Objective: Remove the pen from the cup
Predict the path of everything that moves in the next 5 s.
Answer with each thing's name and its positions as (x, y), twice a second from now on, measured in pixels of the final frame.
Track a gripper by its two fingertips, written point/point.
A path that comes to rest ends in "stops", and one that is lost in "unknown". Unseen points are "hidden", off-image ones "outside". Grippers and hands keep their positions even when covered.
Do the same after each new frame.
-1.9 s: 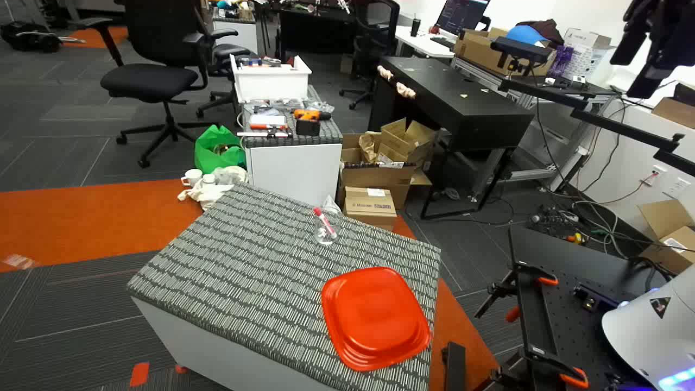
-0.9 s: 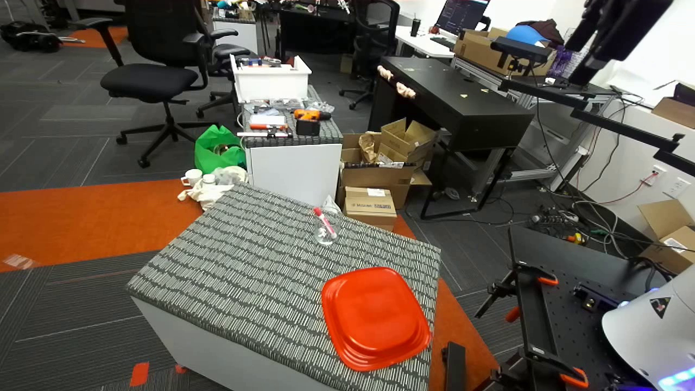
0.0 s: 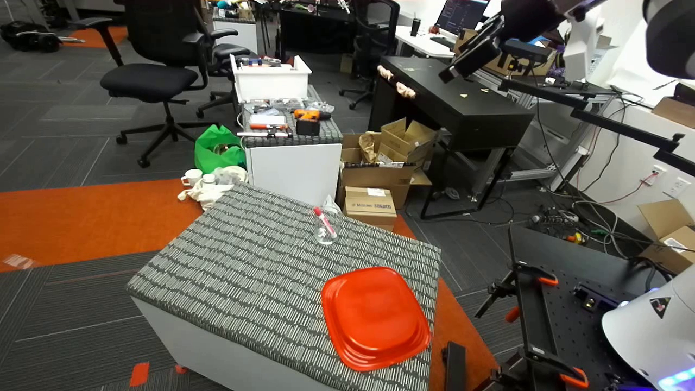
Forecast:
gripper: (460, 51)/(443, 76) (435, 72)/(419, 94) (419, 92)/(403, 113) (404, 114)/(388, 134) (397, 124)/(381, 144) (397, 119)/(382, 140) (376, 134)/(360, 154) (361, 161)/(346, 181) (352, 175)/(339, 195) (344, 182)/(331, 202) (336, 200)/(328, 213)

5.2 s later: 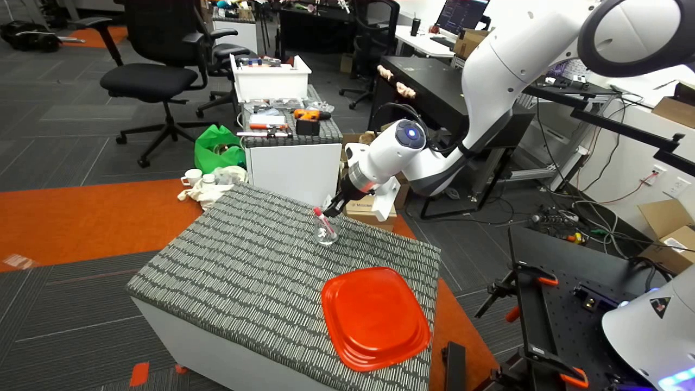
red and white marker: (325, 223) (325, 223) (325, 223) (325, 223) (325, 223) (325, 223) (325, 223) (326, 223) (326, 217) (326, 209) (327, 188)
gripper: (333, 203)/(326, 214) (330, 208)/(323, 220) (329, 211)/(322, 223) (330, 200)/(323, 210) (324, 197)/(317, 207) (321, 198)/(314, 208) (319, 199)/(312, 209) (316, 203)/(314, 206) (314, 203)/(313, 204) (316, 190)/(314, 192) (317, 166)/(316, 168)

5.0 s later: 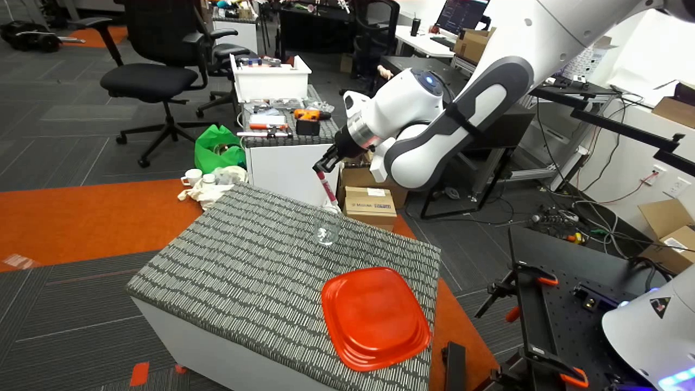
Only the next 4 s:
red and white marker: (327, 188) (315, 194) (308, 221) (308, 234) (296, 249) (269, 268) stops
gripper: (317, 166)/(316, 168) (305, 171)/(303, 174) (294, 199)/(293, 202) (292, 214)/(290, 216) (285, 226)/(284, 228) (285, 219)/(278, 236) (297, 188)/(287, 213) (306, 153)/(296, 179) (311, 138)/(300, 165)

